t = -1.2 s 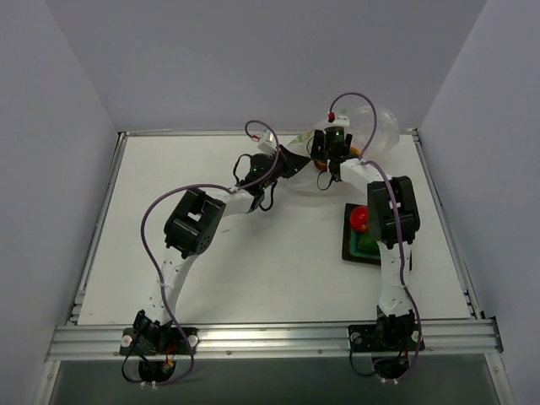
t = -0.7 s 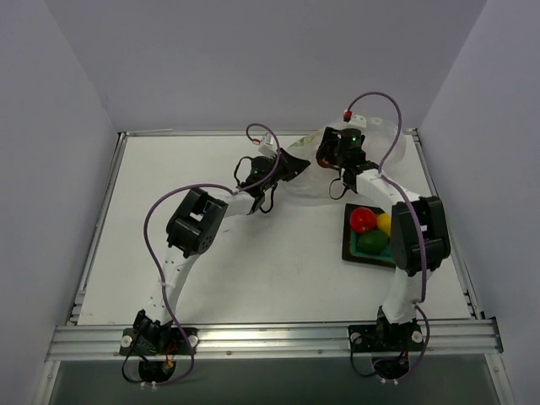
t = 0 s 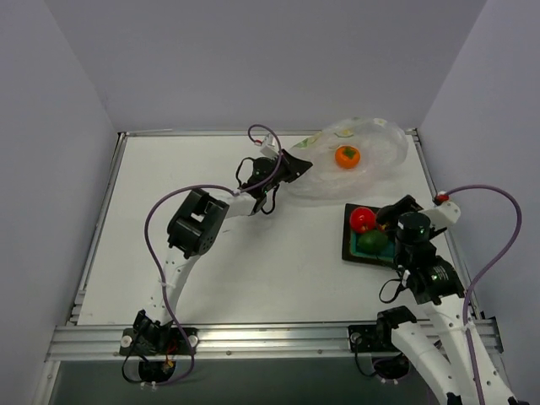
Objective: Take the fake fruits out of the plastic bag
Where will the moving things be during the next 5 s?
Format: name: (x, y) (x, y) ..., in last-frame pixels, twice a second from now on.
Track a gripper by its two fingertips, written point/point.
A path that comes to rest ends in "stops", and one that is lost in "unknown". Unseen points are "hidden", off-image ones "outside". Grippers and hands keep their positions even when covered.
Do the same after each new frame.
dark red apple: (387, 219) hidden (388, 250) (390, 249) (391, 250) (391, 250) hidden (391, 250) (391, 250) hidden hidden
robot's right gripper: (387, 209)/(403, 222) (399, 234)/(410, 249) (397, 234)/(404, 245) (395, 212)/(404, 221) (332, 169)/(343, 170) (335, 156)/(352, 155) (339, 155)/(351, 152) (333, 150)/(340, 150) (345, 170)/(353, 172) (373, 218)/(381, 222) (375, 223)/(382, 227)

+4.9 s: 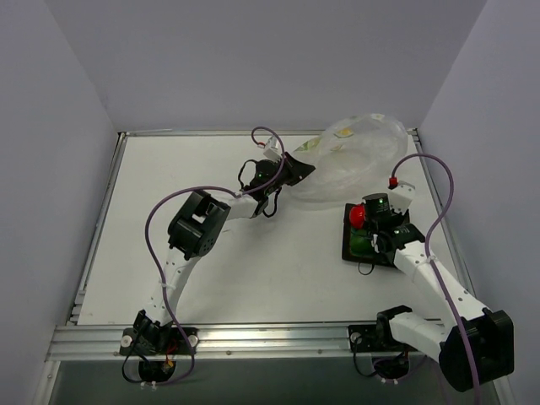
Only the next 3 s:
robot's left gripper: (315, 167)/(315, 167) (315, 167)/(315, 167) (315, 167)/(315, 167) (316, 155)/(328, 148) (315, 162)/(326, 150) (284, 142)/(312, 140) (255, 161)/(288, 169)
robot's right gripper: (375, 223)/(383, 226) (369, 219)/(388, 227) (369, 202)/(392, 215) (371, 179)/(400, 195) (369, 175)/(398, 189) (360, 179)/(388, 191) (372, 178)/(398, 188)

